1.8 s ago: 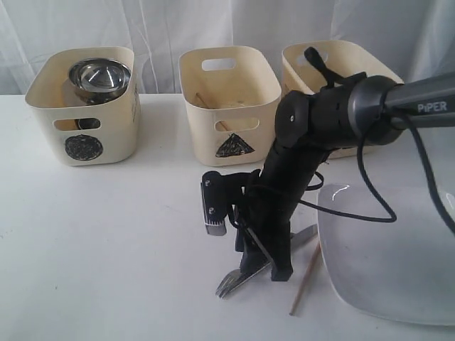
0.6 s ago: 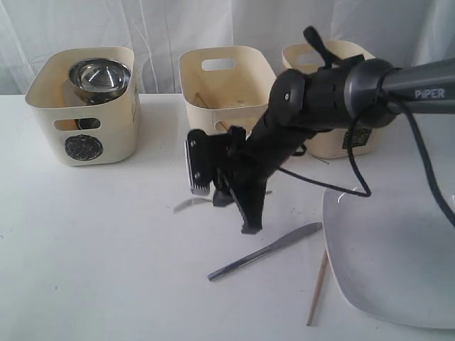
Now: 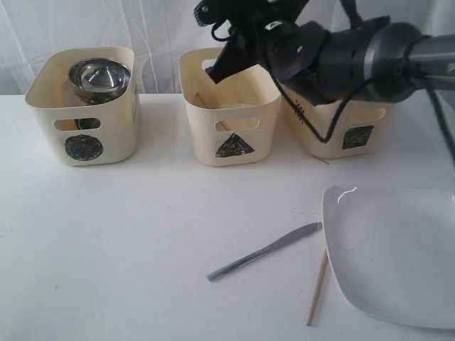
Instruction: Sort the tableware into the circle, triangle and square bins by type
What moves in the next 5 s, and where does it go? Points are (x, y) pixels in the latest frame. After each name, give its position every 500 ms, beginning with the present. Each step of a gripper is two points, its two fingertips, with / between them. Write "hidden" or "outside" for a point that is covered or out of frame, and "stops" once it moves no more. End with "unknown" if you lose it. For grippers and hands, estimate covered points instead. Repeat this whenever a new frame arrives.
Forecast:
metal table knife: (265, 251) (265, 251) (265, 251) (265, 251) (264, 250) (263, 246) (255, 238) (236, 217) (222, 124) (217, 64) (217, 56)
robot's right gripper: (230, 33)/(230, 32) (223, 60)/(238, 54) (250, 178)/(250, 178) (253, 249)/(247, 228) (252, 265)/(243, 245) (250, 256)/(247, 250) (243, 251)/(241, 245) (221, 229)/(219, 222) (178, 97)/(180, 89) (190, 30)/(196, 23) (204, 50)/(211, 45)

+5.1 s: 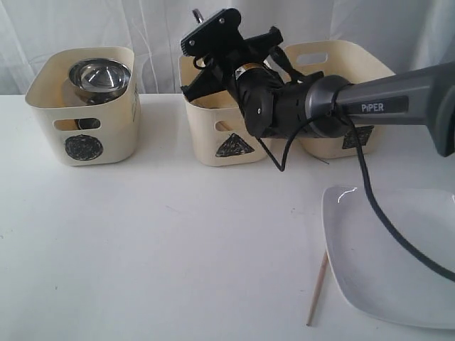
wooden chopstick: (323, 266) (323, 266) (323, 266) (323, 266) (323, 266) (323, 266) (323, 266) (323, 266) (323, 266) (318, 260) (285, 246)
robot's right gripper: (209, 51)/(218, 45) (215, 43)/(229, 38) (272, 93)/(278, 91) (313, 310)/(313, 310) (325, 280)/(331, 280) (276, 261)/(306, 261) (272, 316)/(304, 324) (302, 301)/(336, 303) (290, 294)/(321, 298) (290, 297)/(318, 300) (287, 287)/(291, 287)

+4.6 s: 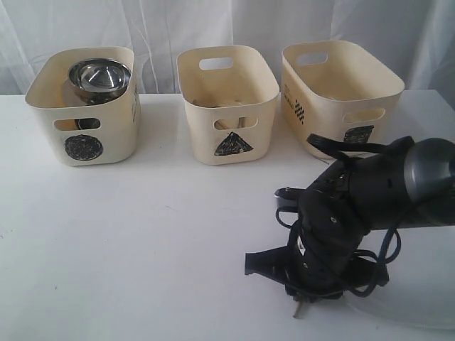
wooden chopstick: (317, 259) (276, 243) (249, 174) (229, 69) (224, 40) (229, 98) (230, 121) stops
robot's right gripper: (293, 295)/(312, 297) (284, 290)/(288, 289) (243, 210)/(247, 210) (219, 64)/(222, 65) (211, 56)/(219, 58) (209, 72)/(227, 76) (383, 126)/(384, 126) outside (438, 287)/outside outside outside

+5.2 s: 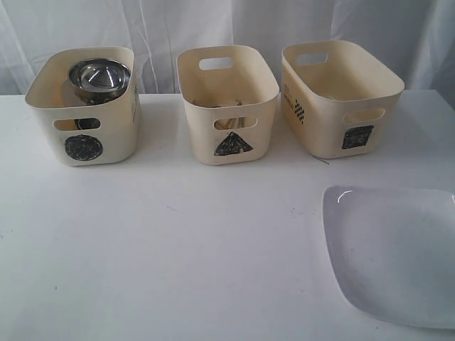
white square plate: (405, 256) (384, 243) (370, 241) (345, 244) (328, 207) (324, 144) (366, 0) (382, 0) (385, 50) (365, 61) (363, 82)
robot's right gripper: outside (451, 277)/outside (435, 274)/(442, 278) (396, 294)/(400, 300) (389, 254)/(390, 256) (385, 208)/(386, 209) (435, 46)/(435, 48) (441, 19)/(443, 20) (436, 46)/(438, 46) (412, 54)/(417, 55) (394, 27)/(413, 36)

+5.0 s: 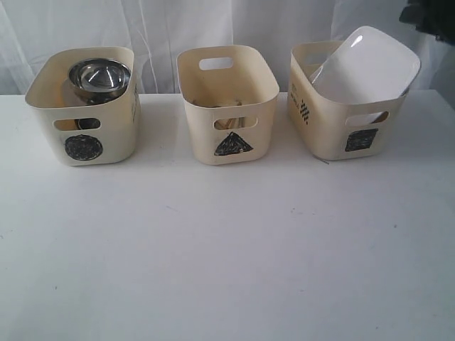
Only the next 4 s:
robot's right gripper: (394, 27)/(413, 36) outside outside outside outside stops

